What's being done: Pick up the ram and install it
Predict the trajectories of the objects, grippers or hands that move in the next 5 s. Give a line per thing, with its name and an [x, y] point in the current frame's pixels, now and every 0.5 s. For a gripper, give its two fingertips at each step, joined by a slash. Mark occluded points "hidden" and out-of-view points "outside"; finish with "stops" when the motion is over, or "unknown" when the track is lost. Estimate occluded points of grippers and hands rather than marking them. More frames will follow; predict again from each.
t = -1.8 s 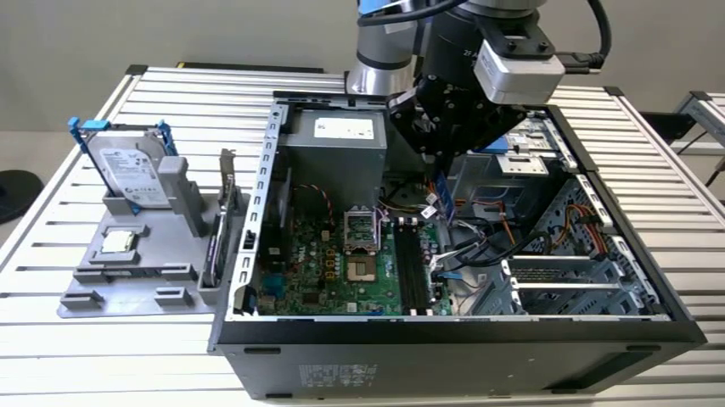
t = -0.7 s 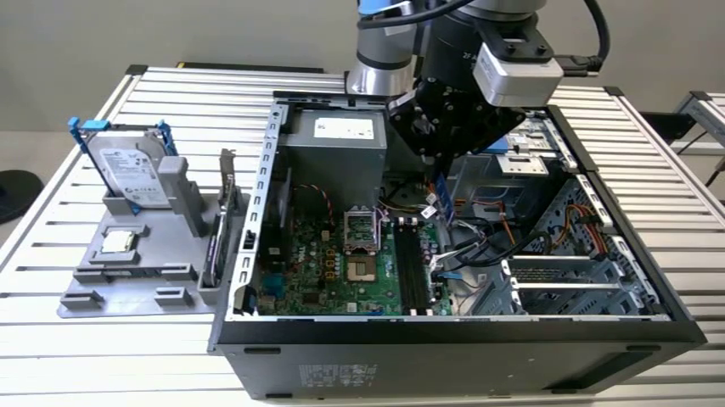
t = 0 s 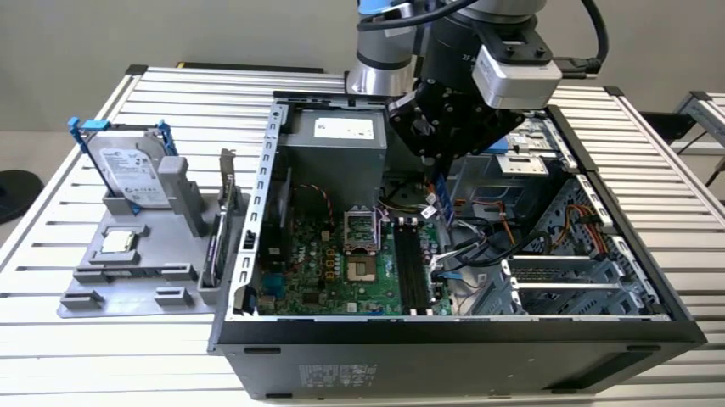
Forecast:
blue RAM stick: [437, 182] [437, 183] [437, 186] [437, 187] [437, 187] [437, 187] [437, 187] [437, 188] [437, 190] [436, 194] [434, 199]

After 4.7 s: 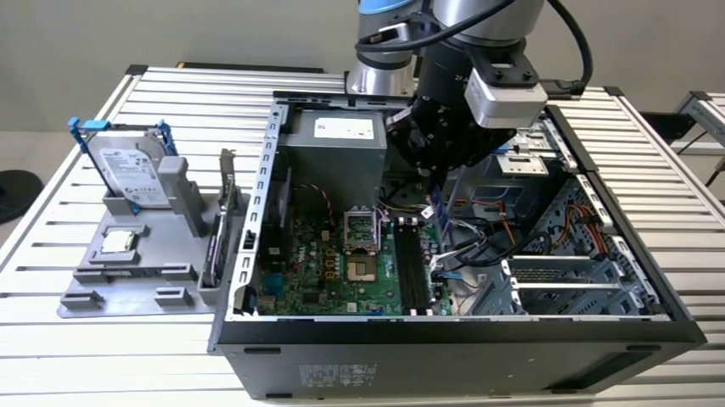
blue RAM stick: [435, 196] [433, 201] [432, 206] [429, 211] [428, 216] [427, 218] [427, 221] [426, 223] [426, 224] [424, 228] [424, 230]
gripper: [431, 188]/[431, 188] [429, 191]/[429, 191] [428, 196]/[428, 196] [426, 200]/[426, 200] [425, 205]/[425, 205] [424, 208]/[424, 208] [424, 210]/[424, 210] [424, 210]/[424, 210] [424, 211]/[424, 211] [422, 215]/[422, 215] [422, 218]/[422, 218]

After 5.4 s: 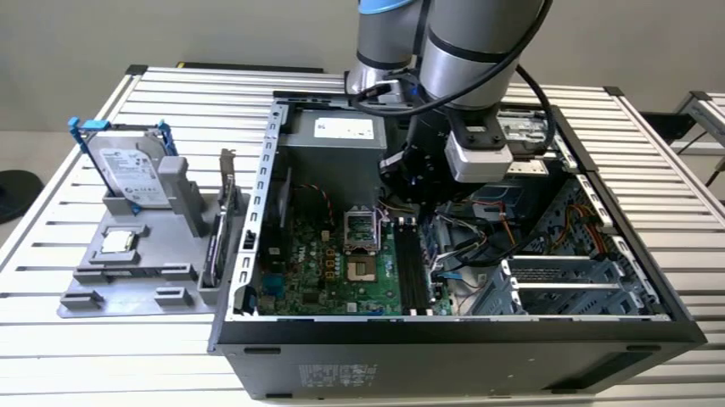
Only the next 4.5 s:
blue RAM stick: [424, 231] [427, 233] [429, 235] [430, 239] [432, 242] [431, 246] [430, 250] [429, 254] [428, 258] [427, 260]
gripper: [422, 219]/[422, 219] [425, 220]/[425, 220] [428, 222]/[428, 222] [429, 226]/[429, 226] [430, 230]/[430, 230] [430, 234]/[430, 234] [430, 237]/[430, 237] [429, 242]/[429, 242] [428, 246]/[428, 246] [427, 250]/[427, 250]

